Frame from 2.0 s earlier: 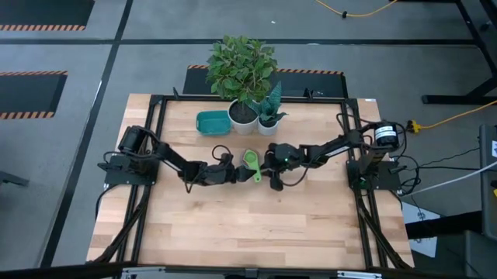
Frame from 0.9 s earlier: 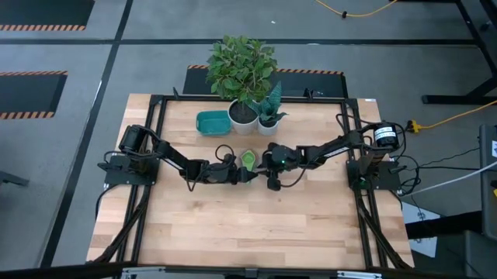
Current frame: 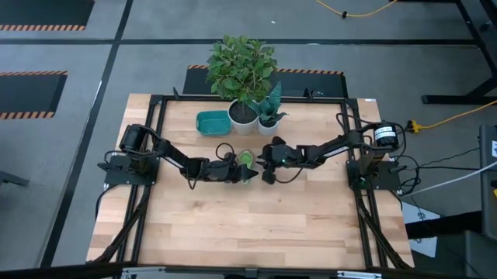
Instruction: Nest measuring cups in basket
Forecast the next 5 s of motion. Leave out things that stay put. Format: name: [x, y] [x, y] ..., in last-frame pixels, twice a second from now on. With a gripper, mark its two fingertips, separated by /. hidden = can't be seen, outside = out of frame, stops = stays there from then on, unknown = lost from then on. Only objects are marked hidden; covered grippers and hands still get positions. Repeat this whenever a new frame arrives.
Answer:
nested colorful measuring cups: [246, 163] [244, 164] [244, 164] [245, 164] [245, 164] [247, 163] [249, 162] [238, 150] [211, 130] [204, 126] [206, 126]
robot's left gripper: [251, 175]/[258, 173] [251, 175]/[259, 174] [251, 175]/[258, 175] [252, 175]/[257, 175] [253, 175]/[256, 175] [254, 175]/[256, 175] [256, 175]/[258, 175] [247, 162]/[248, 162] [223, 140]/[224, 139] [215, 133]/[216, 132] [217, 136]/[218, 135]

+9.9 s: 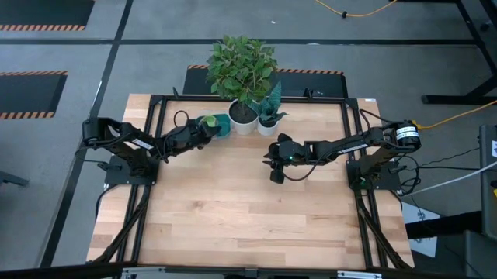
nested colorful measuring cups: [209, 128] [209, 128] [209, 128] [209, 128] [210, 129] [211, 130] [211, 131] [211, 132] [211, 132] [212, 137] [213, 140]
teal plastic basket: [213, 127] [213, 128] [213, 128] [213, 128] [213, 128] [214, 129] [214, 129] [214, 129] [214, 129] [214, 136] [214, 138]
robot's left gripper: [220, 130]/[222, 127] [219, 131]/[221, 126] [220, 132]/[222, 126] [221, 134]/[223, 129] [220, 138]/[223, 132] [220, 142]/[223, 136] [221, 142]/[224, 137] [219, 146]/[223, 141] [215, 149]/[218, 145] stops

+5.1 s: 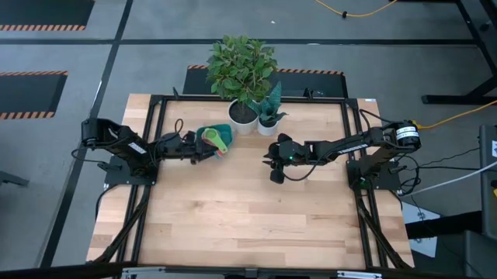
robot's left gripper: [216, 153]/[219, 149] [215, 159]/[218, 154] [214, 151]/[217, 146] [212, 142]/[215, 137] [213, 150]/[216, 146] [218, 176]/[220, 177] [236, 177]/[232, 188] [232, 156]/[227, 169] [214, 152]/[210, 165] [204, 157]/[200, 170] [201, 159]/[197, 172]
robot's right gripper: [263, 161]/[264, 157] [263, 161]/[264, 157] [263, 161]/[264, 157] [263, 161]/[264, 157] [263, 161]/[264, 157] [263, 161]/[264, 157] [263, 161]/[264, 157] [263, 161]/[264, 157] [261, 163]/[261, 159] [281, 152]/[281, 146] [313, 146]/[312, 140]

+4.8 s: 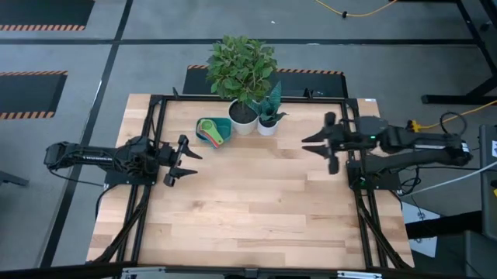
robot's left gripper: [202, 159]/[198, 172] [196, 157]/[191, 170] [193, 159]/[188, 172] [194, 159]/[190, 172] [195, 160]/[191, 173] [196, 159]/[192, 172] [196, 160]/[192, 173] [196, 160]/[192, 173] [197, 161]/[193, 173] [198, 154]/[196, 167] [198, 154]/[196, 167]
robot's right gripper: [300, 147]/[300, 142] [324, 145]/[323, 139] [338, 145]/[337, 139] [335, 149]/[334, 143] [321, 154]/[321, 149] [316, 157]/[315, 152] [314, 158]/[314, 153] [311, 162]/[311, 157] stops

